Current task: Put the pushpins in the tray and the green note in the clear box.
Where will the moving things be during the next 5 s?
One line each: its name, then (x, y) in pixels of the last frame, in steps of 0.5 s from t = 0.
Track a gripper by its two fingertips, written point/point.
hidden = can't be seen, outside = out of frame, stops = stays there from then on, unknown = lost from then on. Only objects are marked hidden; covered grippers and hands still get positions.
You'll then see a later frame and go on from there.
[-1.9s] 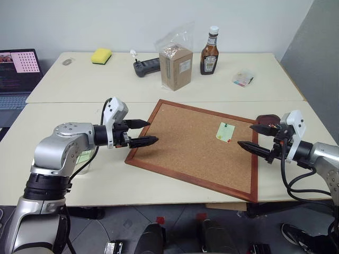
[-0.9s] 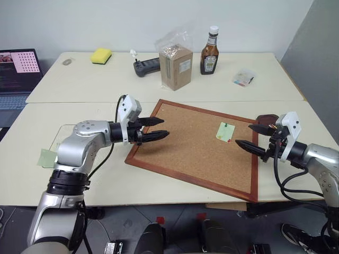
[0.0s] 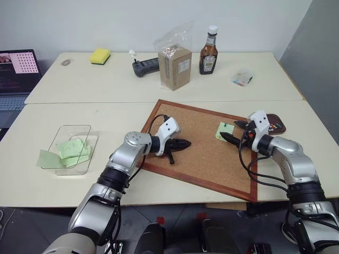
green pushpin: (226, 125) (226, 125) (224, 125) (224, 125) (225, 123) hidden hidden hidden hidden (275, 127) (275, 127)
right gripper: (220, 133)/(234, 122) (218, 130)/(232, 121) (220, 126)/(227, 121) (221, 124)/(224, 122) (228, 121)/(230, 120) (258, 116)/(260, 114) (270, 118)/(272, 116) (263, 118)/(267, 116) (247, 118)/(260, 111) (222, 147)/(233, 132) (219, 145)/(226, 135)

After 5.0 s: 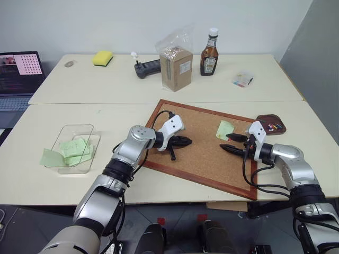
red pushpin: (229, 139) (229, 139) hidden hidden hidden hidden hidden hidden (273, 120) stops
right gripper: (219, 145)/(226, 135) (224, 138)/(225, 136) (229, 125)/(231, 123) (249, 112)/(251, 110) (274, 114)/(276, 113) (266, 117)/(270, 115) (255, 121)/(264, 115) (233, 131)/(243, 121) (211, 141)/(221, 127) (212, 137)/(219, 128) (213, 134)/(217, 129)

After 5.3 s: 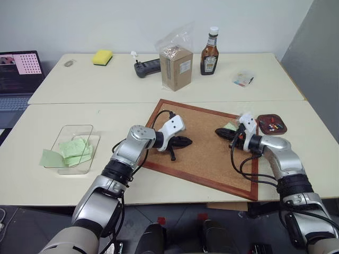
green note: (228, 131) (230, 121) (227, 128) (221, 130) (216, 131) (211, 133) (211, 129) (212, 127) (216, 127) (218, 127) (218, 124)
yellow pushpin: hidden hidden (218, 140) (213, 143) (208, 144) (205, 146) hidden hidden hidden hidden hidden
left gripper: (192, 142)/(191, 140) (195, 135)/(192, 132) (199, 126)/(193, 121) (204, 129)/(199, 125) (208, 130)/(204, 127) (211, 133)/(210, 131) (210, 127)/(209, 126) (212, 124)/(211, 123) (218, 124)/(217, 123) (220, 124)/(219, 123) (220, 121)/(219, 120)
right gripper: (215, 132)/(216, 130) (215, 129)/(216, 126) (214, 141)/(214, 138) (208, 144)/(209, 141) (204, 146)/(204, 143) (200, 147)/(200, 143) (215, 126)/(216, 124) (235, 115)/(236, 113) (261, 117)/(263, 115) (267, 118)/(272, 116) (261, 116)/(275, 113)

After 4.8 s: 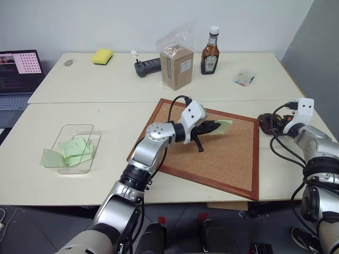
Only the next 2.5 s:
green note: (219, 128) (217, 119) (158, 101) (79, 111) (81, 143) hidden
left gripper: (221, 124)/(220, 123) (219, 116)/(217, 115) (159, 98)/(157, 97) (74, 108)/(71, 107) (76, 132)/(68, 131) (118, 121)/(90, 118)
right gripper: (262, 119)/(272, 115) (261, 112)/(281, 109) (232, 134)/(246, 117) (192, 142)/(201, 118) (185, 144)/(195, 121) (194, 135)/(210, 119)

